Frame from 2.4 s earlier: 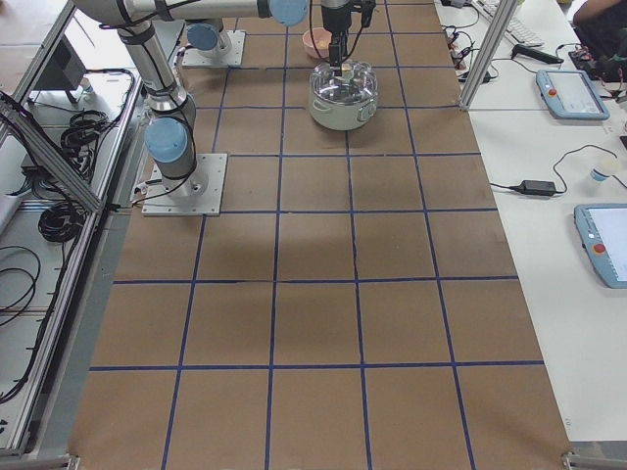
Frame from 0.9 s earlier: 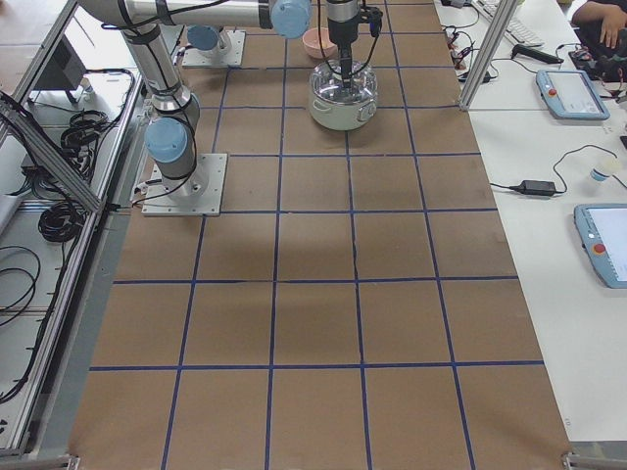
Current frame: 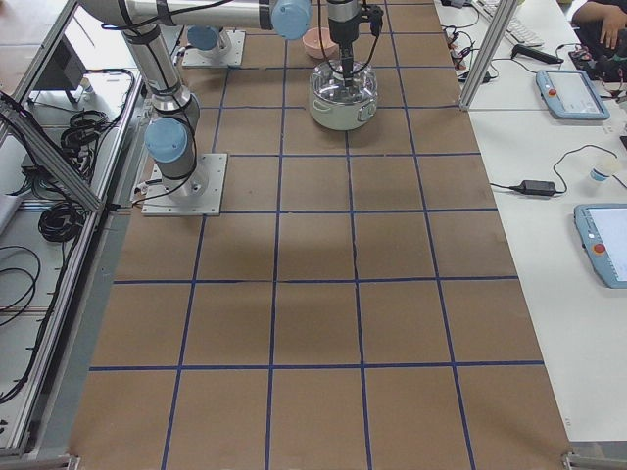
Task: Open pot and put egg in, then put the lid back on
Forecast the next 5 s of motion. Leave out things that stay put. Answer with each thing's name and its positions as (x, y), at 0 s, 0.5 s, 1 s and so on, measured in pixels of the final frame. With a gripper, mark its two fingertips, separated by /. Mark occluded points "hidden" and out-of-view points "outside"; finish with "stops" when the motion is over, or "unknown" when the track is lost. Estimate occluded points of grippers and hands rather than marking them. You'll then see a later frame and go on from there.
robot's left gripper: outside outside outside outside outside outside (322, 5)/(321, 18) (320, 14)/(319, 28) (318, 17)/(318, 31) (316, 22)/(316, 35) (316, 28)/(315, 40)

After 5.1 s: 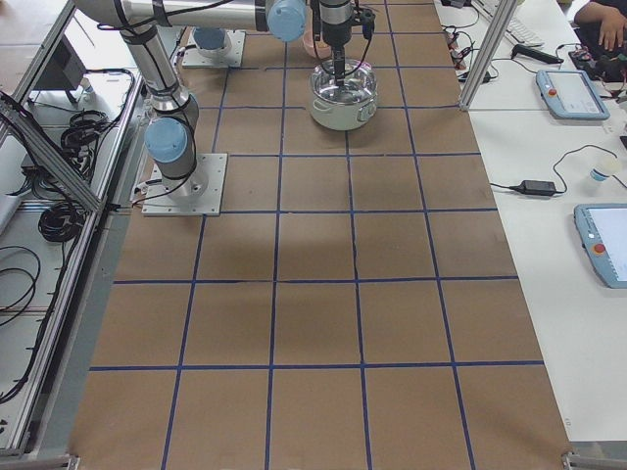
robot's left gripper: (318, 28)/(316, 40) (320, 33)/(315, 44) (322, 36)/(313, 46) (323, 37)/(312, 46) (326, 38)/(311, 46) (326, 41)/(310, 47) (327, 42)/(310, 48) stops
robot's right gripper: (338, 65)/(340, 85) (336, 67)/(339, 87) (336, 68)/(338, 88) (336, 68)/(338, 88) (336, 68)/(339, 88) (336, 68)/(339, 88) (336, 68)/(339, 88) (336, 68)/(339, 87) (335, 59)/(336, 79) (334, 47)/(334, 65) (335, 49)/(336, 66)

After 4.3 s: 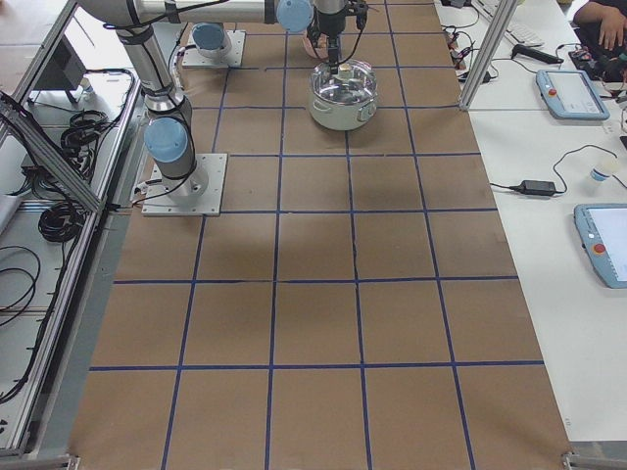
glass pot lid: (343, 81) (343, 81) (343, 81) (343, 81) (343, 81) (345, 80) (349, 81) (354, 84) (359, 88) (364, 92) (365, 98)
robot's left gripper: (326, 43)/(313, 48) (324, 44)/(314, 48) (323, 45)/(315, 48) (325, 43)/(316, 47) (325, 42)/(317, 46) (327, 36)/(319, 40) (328, 25)/(321, 29) (336, 17)/(330, 22) (342, 20)/(339, 26) (351, 31)/(350, 38) (349, 46)/(349, 53)
robot's right gripper: (334, 54)/(334, 73) (335, 45)/(335, 63) (338, 52)/(339, 69) (343, 57)/(344, 74) (343, 64)/(344, 76) (347, 67)/(347, 76) (351, 60)/(352, 69) (361, 60)/(360, 69) (365, 66)/(364, 77) (367, 73)/(366, 83) (368, 81)/(368, 92)

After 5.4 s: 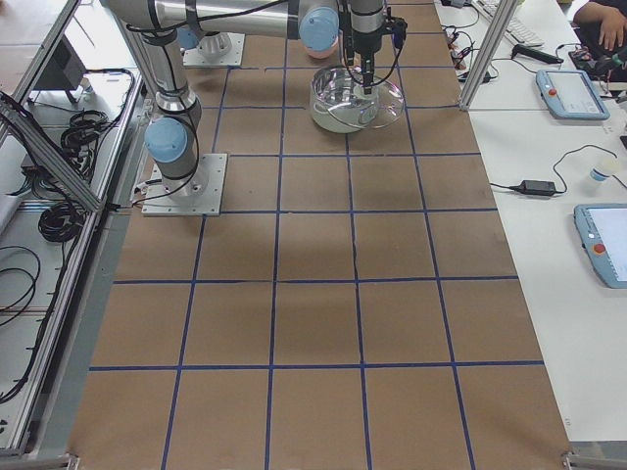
glass pot lid: (365, 102) (363, 101) (361, 101) (361, 101) (359, 99) (358, 96) (347, 75) (341, 71) (340, 74) (344, 77) (345, 79)
robot's left gripper: (348, 60)/(348, 67) (347, 66)/(347, 74) (347, 69)/(347, 77) (346, 70)/(346, 78) (350, 55)/(350, 70) (350, 22)/(352, 37) outside/(336, 1) outside outside stops
robot's right gripper: (367, 82)/(368, 92) (363, 82)/(364, 93) (363, 81)/(363, 92) (363, 81)/(363, 92) (363, 81)/(363, 92) (361, 76)/(361, 87) (351, 57)/(350, 68) (343, 51)/(342, 60) (342, 59)/(342, 68) (346, 61)/(345, 70) (347, 62)/(346, 71)

